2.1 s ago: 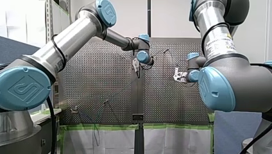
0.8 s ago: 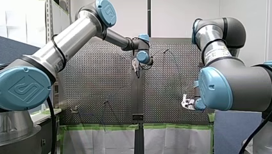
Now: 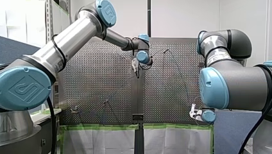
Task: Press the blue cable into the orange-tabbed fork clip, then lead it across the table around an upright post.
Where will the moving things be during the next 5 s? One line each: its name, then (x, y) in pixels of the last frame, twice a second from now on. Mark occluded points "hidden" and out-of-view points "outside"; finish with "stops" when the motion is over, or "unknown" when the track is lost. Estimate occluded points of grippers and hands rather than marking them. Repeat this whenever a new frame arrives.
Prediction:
robot's left gripper: (150, 62) (148, 61) (147, 64) (148, 64) (147, 63) (148, 63) (150, 56) (157, 43) (161, 41) (163, 46) (162, 46)

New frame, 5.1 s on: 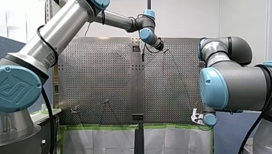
robot's left gripper: (162, 47) (159, 47) (158, 47) (157, 48) (153, 39) (148, 30) (144, 21) (139, 13) (141, 29) (139, 45) (135, 57)

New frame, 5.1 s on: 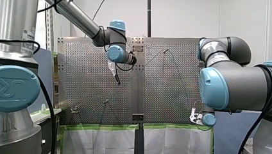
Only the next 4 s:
robot's left gripper: (133, 60) (128, 76) (122, 88) (115, 92) (118, 89) stops

